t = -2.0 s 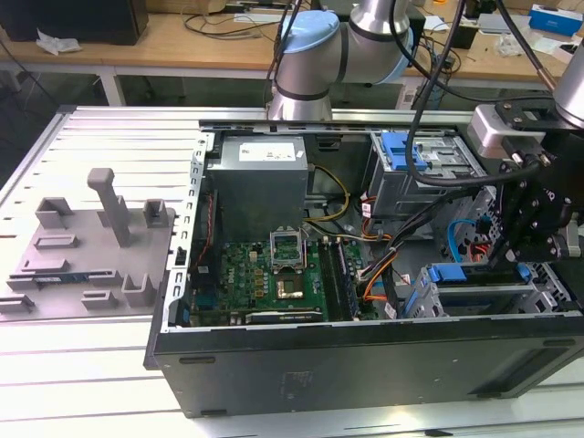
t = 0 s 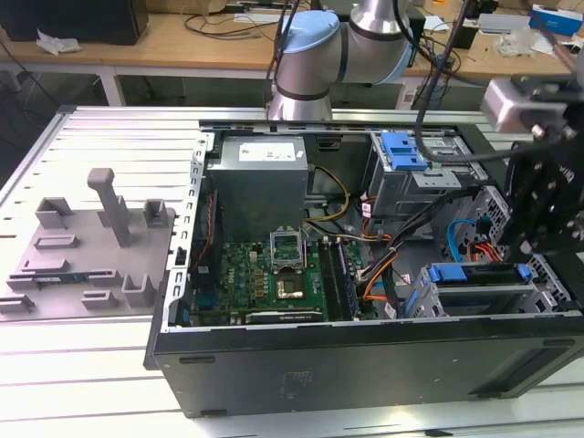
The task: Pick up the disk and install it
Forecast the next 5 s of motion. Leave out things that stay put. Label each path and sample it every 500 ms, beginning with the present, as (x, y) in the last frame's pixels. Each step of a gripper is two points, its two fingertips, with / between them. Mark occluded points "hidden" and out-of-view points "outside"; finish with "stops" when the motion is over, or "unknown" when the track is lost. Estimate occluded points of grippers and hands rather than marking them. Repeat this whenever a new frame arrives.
gripper: (506, 245)/(514, 261) (523, 222)/(532, 237) (529, 218)/(531, 221) (529, 219)/(530, 220) (528, 218)/(528, 218) (504, 207)/(505, 207) (498, 203)/(498, 203) (492, 202)/(495, 205) (487, 196)/(493, 202) (492, 202)/(499, 207) (491, 204)/(502, 211)

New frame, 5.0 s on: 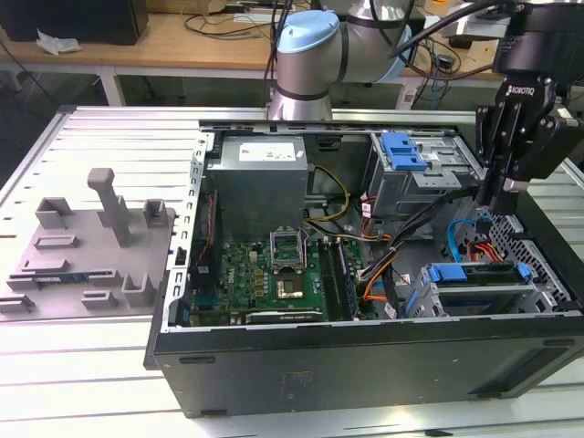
gripper: (491, 204)/(502, 211) (485, 206)/(495, 213) (484, 211)/(493, 218) (481, 214)/(491, 221) (482, 217)/(493, 224) (481, 219)/(491, 226) (484, 221)/(487, 223) (479, 219)/(482, 222) (480, 223)/(482, 226) (481, 230)/(484, 233) (482, 230)/(484, 233)

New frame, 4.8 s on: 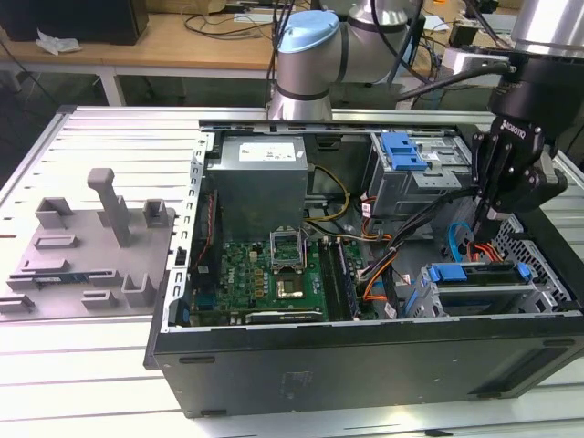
gripper: (482, 230)/(485, 233) (483, 232)/(485, 235) (478, 230)/(480, 234) (479, 234)/(481, 238) (483, 240)/(484, 245) (484, 244)/(486, 248) (485, 245)/(487, 250) (486, 246)/(488, 250) (488, 250)/(490, 254) stops

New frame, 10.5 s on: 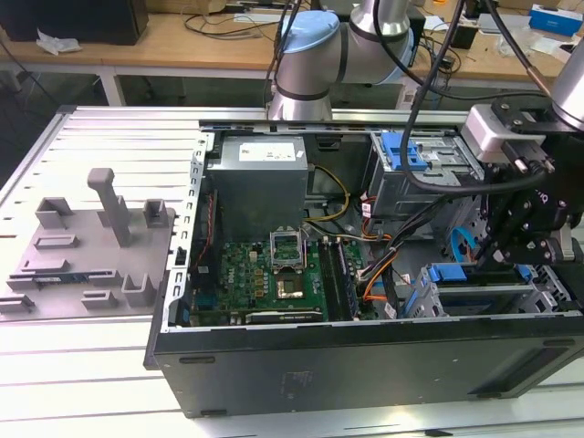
gripper: (486, 259)/(488, 263) (487, 251)/(493, 263) (494, 233)/(505, 253) (495, 232)/(507, 252) (499, 238)/(504, 245) (502, 243)/(502, 243) (500, 246)/(500, 247) (497, 252)/(497, 253) (495, 255)/(495, 256) (493, 258)/(493, 258) (492, 259)/(492, 260)

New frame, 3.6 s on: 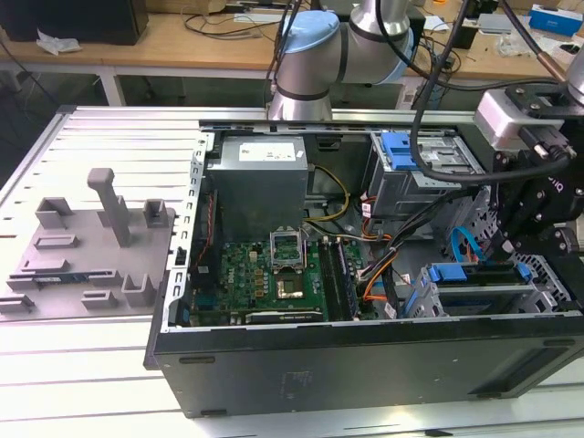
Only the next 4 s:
gripper: (496, 253)/(497, 253) (494, 256)/(495, 256) (493, 258)/(493, 259) (492, 259)/(492, 260) (492, 260)/(492, 260) (491, 260)/(492, 260) (497, 252)/(498, 252) (507, 239)/(507, 239) (510, 235)/(510, 235)

